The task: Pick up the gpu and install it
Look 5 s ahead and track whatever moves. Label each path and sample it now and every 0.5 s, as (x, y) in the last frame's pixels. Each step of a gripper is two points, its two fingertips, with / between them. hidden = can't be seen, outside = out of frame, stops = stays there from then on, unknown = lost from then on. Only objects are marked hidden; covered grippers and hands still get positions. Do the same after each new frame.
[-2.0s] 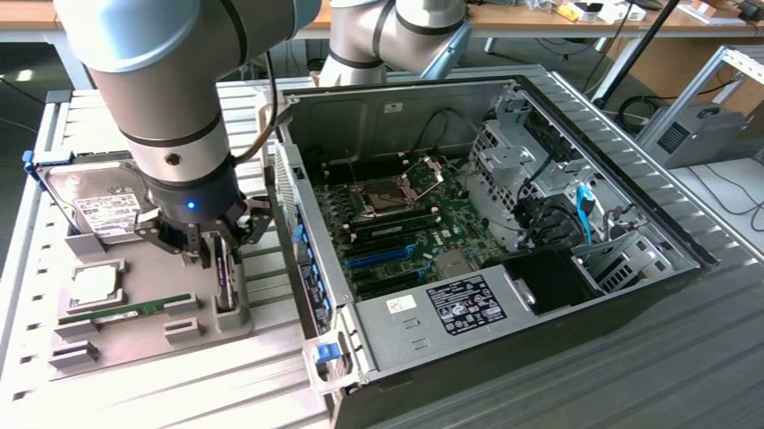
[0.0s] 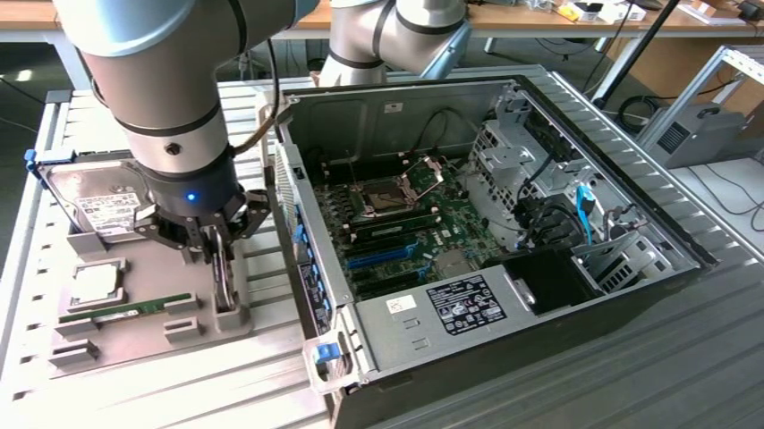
graphics card: (221, 261) (219, 252) (217, 243) (215, 235) (211, 220) (207, 206) (203, 191) (200, 176) (197, 162) (198, 156) (198, 151)
gripper: (229, 252)/(214, 254) (228, 246)/(212, 249) (225, 237)/(209, 240) (222, 224)/(205, 227) (218, 210)/(201, 213) (215, 196)/(196, 199) (211, 182)/(192, 185) (207, 166)/(187, 168) (203, 150)/(182, 152) (199, 133)/(177, 136) (197, 125)/(174, 127)

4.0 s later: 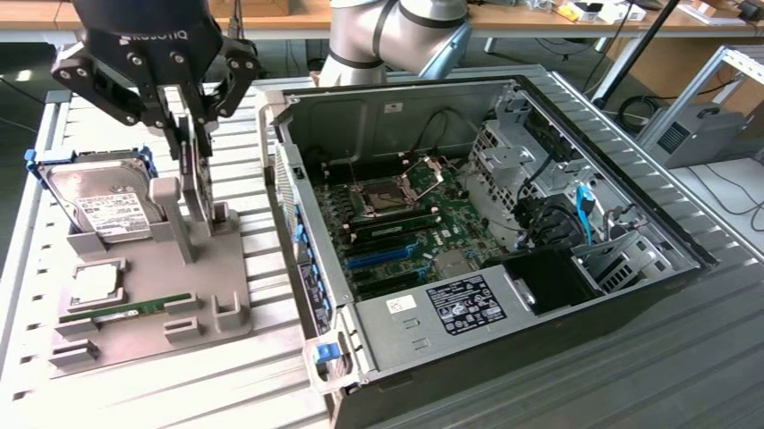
graphics card: (197, 162) (198, 156) (198, 151) (199, 145) (199, 139) (225, 136) (251, 132) (276, 129) (302, 126) (328, 123) (355, 120)
gripper: (203, 150)/(182, 152) (199, 133)/(177, 136) (197, 125)/(174, 127) (197, 125)/(174, 127) (205, 124)/(183, 126) (226, 122)/(204, 124) (250, 119)/(229, 121) (278, 116)/(258, 118) (307, 113)/(288, 115) (332, 110)/(313, 112) (358, 107)/(341, 109)

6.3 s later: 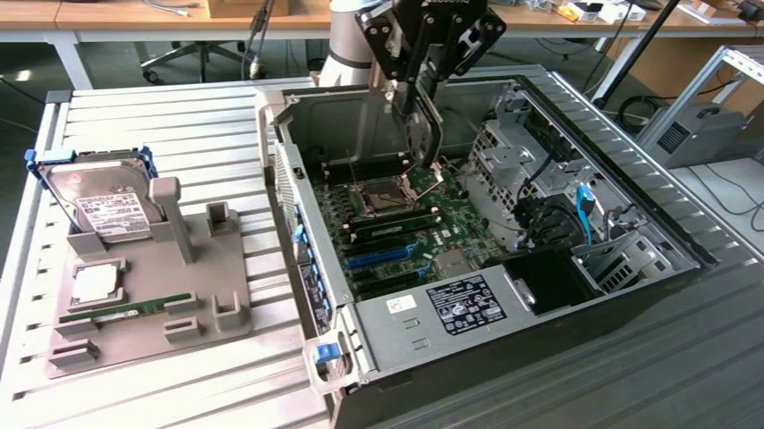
graphics card: (417, 112) (435, 109) (451, 107) (462, 105) (473, 103) (481, 102) (486, 102) stops
gripper: (421, 101)/(405, 102) (438, 99)/(422, 101) (457, 97)/(442, 99) (473, 95)/(459, 97) (489, 94)/(475, 95) (491, 94)/(477, 95) (496, 93)/(482, 94) (502, 92)/(488, 94) stops

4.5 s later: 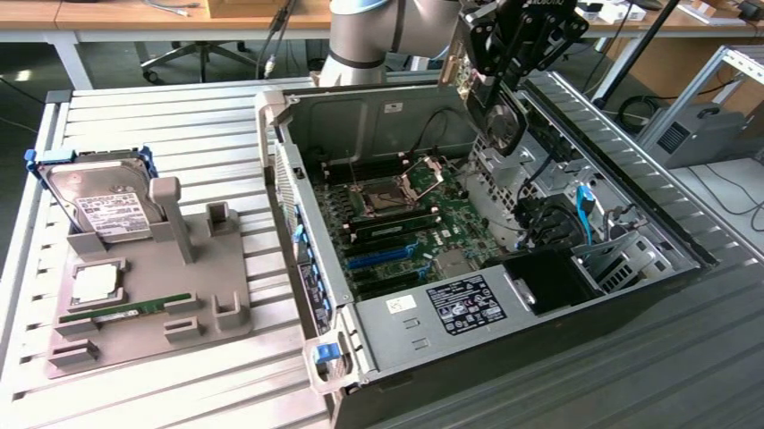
graphics card: (491, 101) (491, 101) (490, 101) (488, 101) (486, 101) (484, 102) (481, 103) (479, 104) (477, 104) stops

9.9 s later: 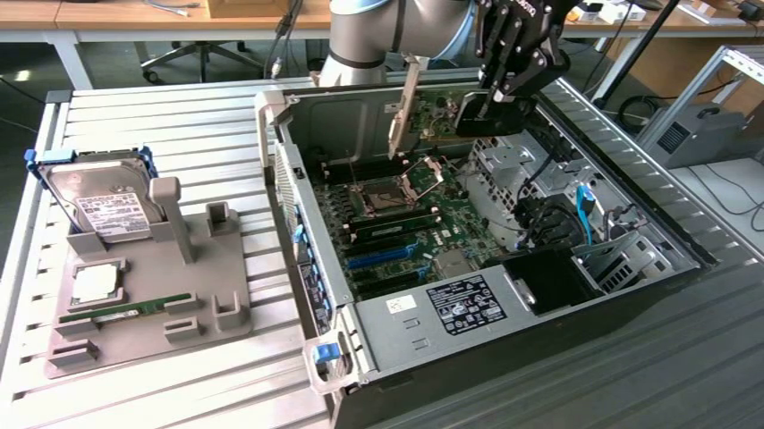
graphics card: (461, 114) (460, 118) (460, 120) (460, 121) (458, 124) (455, 130) (454, 133) (453, 136) (452, 139) (451, 142) (448, 148)
gripper: (483, 98)/(490, 109) (482, 101)/(489, 112) (482, 104)/(488, 114) (481, 105)/(488, 115) (481, 105)/(488, 115) (478, 111)/(485, 121) (475, 119)/(482, 129) (474, 122)/(481, 132) (474, 122)/(480, 133) (473, 124)/(479, 135) (470, 129)/(476, 140)

